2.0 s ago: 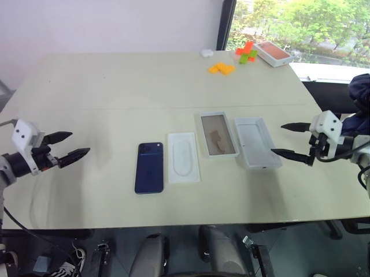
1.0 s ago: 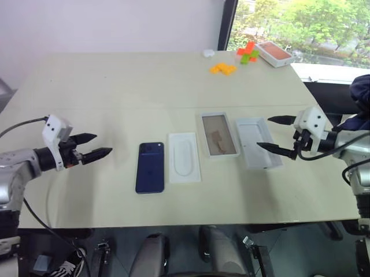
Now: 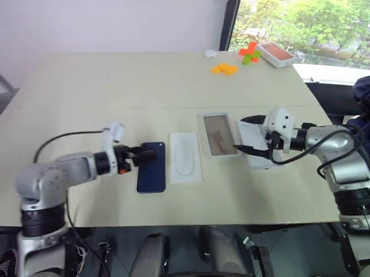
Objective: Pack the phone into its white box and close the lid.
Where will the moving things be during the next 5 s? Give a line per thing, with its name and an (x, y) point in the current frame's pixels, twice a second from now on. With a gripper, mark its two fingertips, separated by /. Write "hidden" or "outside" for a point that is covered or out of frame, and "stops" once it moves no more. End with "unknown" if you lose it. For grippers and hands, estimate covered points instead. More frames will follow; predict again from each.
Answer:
white insert tray: (185, 158) (185, 158) (185, 158) (191, 157) (186, 149) (202, 126) (220, 131) (224, 132) stops
left gripper: (147, 148)/(157, 154) (173, 151)/(177, 151) (179, 154)/(183, 152) (181, 157)/(183, 156) (174, 150)/(176, 149) (191, 128)/(193, 127) (210, 132)/(211, 131) (214, 133)/(215, 131) (220, 129)/(224, 128) (216, 128)/(220, 128) (155, 108)/(166, 113)
right gripper: (240, 120)/(233, 146) (240, 122)/(233, 148) (242, 121)/(234, 148) (242, 120)/(234, 147) (242, 120)/(233, 147) (246, 126)/(239, 151) (248, 127)/(240, 152) (249, 127)/(240, 151) (249, 126)/(240, 151) (249, 126)/(240, 150) (233, 116)/(225, 132)

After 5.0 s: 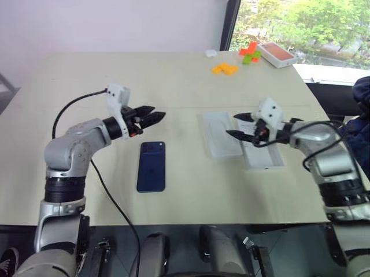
white insert tray: (222, 134) (222, 134) (220, 134) (220, 134) (220, 134) (219, 136) (217, 139) (211, 141) (203, 144) (203, 148) (203, 149)
white box base with brown interior: (222, 136) (222, 136) (220, 136) (220, 136) (220, 136) (219, 137) (217, 140) (211, 142) (203, 145) (203, 150) (203, 151)
left gripper: (155, 108)/(166, 113) (146, 107)/(157, 115) (146, 109)/(157, 117) (142, 126)/(151, 136) (144, 134)/(152, 154) (145, 134)/(154, 156) (146, 132)/(156, 154) (146, 131)/(156, 153) stops
right gripper: (233, 116)/(225, 132) (220, 128)/(217, 129) (214, 115)/(210, 122) (221, 138)/(219, 163) (218, 146)/(219, 169) (217, 149)/(218, 168) (215, 154)/(216, 166) (210, 157)/(210, 166) (204, 161)/(203, 169) (202, 167)/(201, 175) (201, 160)/(199, 185)

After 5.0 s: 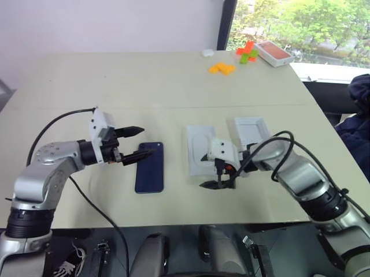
dark blue phone: (150, 167) (150, 167) (150, 167) (150, 167) (150, 167) (144, 167) (146, 167) (142, 168) (137, 156) (143, 151) (147, 147)
left gripper: (145, 129)/(154, 151) (110, 138)/(124, 149) (131, 160)/(136, 159) (138, 161)/(144, 158) (142, 159)/(150, 155) (145, 159)/(154, 154) (146, 166)/(149, 164) (143, 166)/(146, 164) (139, 152)/(141, 150) (145, 147)/(148, 145) (149, 142)/(152, 140)
right gripper: (201, 160)/(199, 185) (176, 137)/(175, 144) (166, 155)/(165, 168) (166, 157)/(166, 172) (165, 159)/(165, 174) (161, 162)/(161, 176) (161, 162)/(161, 176) (166, 155)/(167, 169) (192, 135)/(187, 160) (198, 155)/(196, 169) (197, 165)/(197, 174)

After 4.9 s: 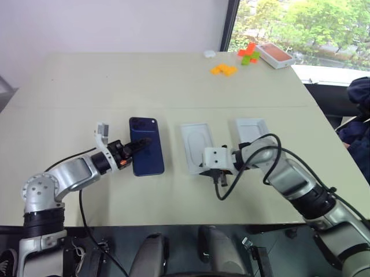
dark blue phone: (147, 147) (146, 146) (145, 145) (145, 144) (145, 144) (148, 143) (175, 141) (190, 153) (197, 154) (194, 153) (190, 155)
white insert tray: (199, 148) (189, 146) (186, 145) (186, 147) (195, 152) (198, 155) stops
white box base with brown interior: (199, 149) (189, 147) (186, 147) (186, 148) (195, 153) (198, 157) stops
left gripper: (149, 143)/(152, 140) (149, 142)/(152, 140) (148, 141)/(151, 139) (148, 140)/(151, 138) (148, 140)/(151, 137) (151, 139)/(154, 136) (177, 138)/(180, 136) (193, 149)/(196, 147) (198, 151)/(201, 149) (198, 147)/(209, 140) (180, 147)/(190, 142)
right gripper: (199, 166)/(199, 174) (190, 161)/(188, 174) (186, 157)/(184, 176) (185, 164)/(184, 173) (192, 170)/(190, 178) (193, 163)/(190, 182) (219, 146)/(214, 170) (230, 146)/(225, 172) (231, 146)/(224, 171) (232, 144)/(225, 168) (227, 144)/(221, 167)

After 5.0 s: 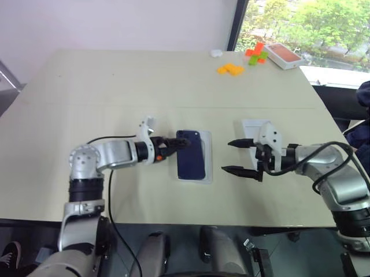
dark blue phone: (190, 155) (192, 155) (199, 156) (199, 156) (199, 156) (198, 156) (196, 156) stops
white box lid with blue phone picture: (265, 146) (265, 146) (265, 146) (265, 146) (265, 146) (265, 146) (262, 145) (262, 145) (260, 143) (228, 110) (188, 95)
left gripper: (180, 147)/(190, 142) (177, 145)/(188, 140) (179, 143)/(182, 141) (176, 130)/(183, 127) (161, 116)/(169, 121) (156, 132)/(162, 152) (160, 133)/(167, 152) (163, 131)/(171, 151) (164, 130)/(173, 150) (157, 124)/(167, 142) (141, 117)/(152, 131)
right gripper: (227, 144)/(221, 167) (226, 141)/(219, 165) (224, 140)/(218, 164) (221, 134)/(212, 157) (245, 122)/(227, 137) (244, 129)/(233, 145) (251, 134)/(238, 145) (249, 133)/(235, 143) (241, 134)/(236, 142) (214, 105)/(214, 108) (183, 91)/(180, 90)

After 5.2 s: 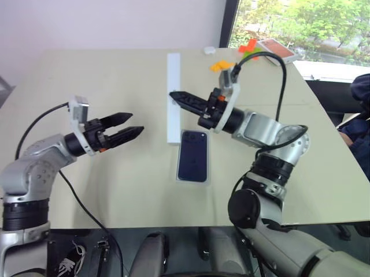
white box lid with blue phone picture: (174, 99) (168, 115) (165, 139) (166, 143) (163, 143) (167, 146) (177, 150) (187, 153) (191, 154) (192, 154) (195, 155)
left gripper: (133, 114)/(145, 128) (124, 114)/(136, 125) (134, 122)/(143, 131) (145, 135)/(149, 138) (147, 135)/(148, 135) (157, 138)/(158, 139) (172, 143)/(174, 144) (186, 145)/(188, 146) (182, 149)/(184, 149) (166, 154)/(167, 155) (176, 160)/(177, 161)
right gripper: (172, 95)/(169, 93) (165, 110)/(162, 108) (161, 132)/(159, 130) (162, 134)/(159, 132) (159, 134)/(156, 133) (164, 137)/(161, 135) (186, 137)/(181, 138) (214, 136)/(204, 142) (223, 137)/(214, 144) (219, 141)/(215, 144) (218, 144)/(216, 145)

